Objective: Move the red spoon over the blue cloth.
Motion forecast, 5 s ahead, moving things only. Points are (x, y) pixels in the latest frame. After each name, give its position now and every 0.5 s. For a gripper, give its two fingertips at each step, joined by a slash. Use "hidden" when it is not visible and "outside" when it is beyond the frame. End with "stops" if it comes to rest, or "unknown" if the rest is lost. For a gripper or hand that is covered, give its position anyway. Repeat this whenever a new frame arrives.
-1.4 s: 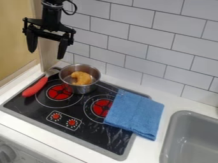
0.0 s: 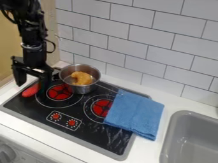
red-handled spoon: (39, 84) (39, 84) (39, 84) (25, 88) (13, 84) (39, 96) (90, 117) (109, 123) (128, 129) (129, 130) (129, 132)
black robot gripper: (20, 86)/(41, 95) (23, 85)/(42, 93) (32, 88)/(42, 91) (18, 92)/(29, 96) (7, 87)/(20, 91) (33, 98)/(47, 103) (84, 120)/(99, 126) (102, 127)/(116, 132) (119, 133)/(134, 138) (114, 133)/(137, 140) (110, 133)/(139, 141)

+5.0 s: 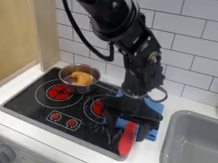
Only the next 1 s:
black robot gripper: (110, 133)/(139, 141) (99, 115)/(130, 127) (92, 104)/(125, 118)

